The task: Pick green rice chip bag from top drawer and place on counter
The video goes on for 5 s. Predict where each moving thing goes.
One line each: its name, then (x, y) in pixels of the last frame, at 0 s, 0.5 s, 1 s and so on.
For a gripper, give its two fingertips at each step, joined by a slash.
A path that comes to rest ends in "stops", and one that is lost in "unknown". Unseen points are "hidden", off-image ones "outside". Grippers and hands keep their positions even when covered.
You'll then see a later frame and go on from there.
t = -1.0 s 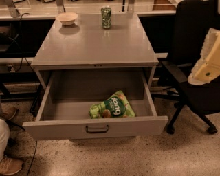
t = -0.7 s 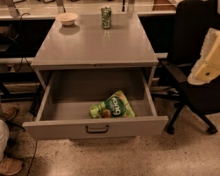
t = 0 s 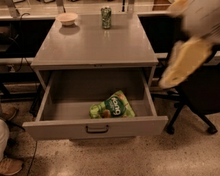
robot gripper with yellow fingers: (164, 85)/(168, 11) (130, 94)/(132, 39) (106, 106)/(104, 57) (106, 108)/(103, 59) (107, 110)/(103, 65) (111, 112)/(107, 72) (116, 111)/(111, 75) (116, 111)/(111, 78) (112, 116)/(106, 83) (105, 115)/(99, 95) (103, 110)/(99, 100)

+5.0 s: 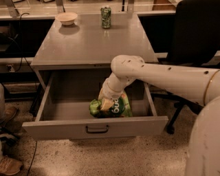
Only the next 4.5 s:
green rice chip bag: (112, 106) (116, 97) (122, 88) (129, 79) (133, 69) (136, 52) (133, 40) (124, 34) (115, 31) (112, 35)
robot gripper with yellow fingers: (103, 110)/(99, 100) (109, 98)/(107, 87) (116, 88)/(114, 77) (123, 79)/(121, 67) (127, 69)/(124, 57) (130, 52)/(128, 41) (127, 39)/(124, 29) (118, 33)/(115, 24) (109, 31)/(106, 21) (111, 39)/(106, 7)

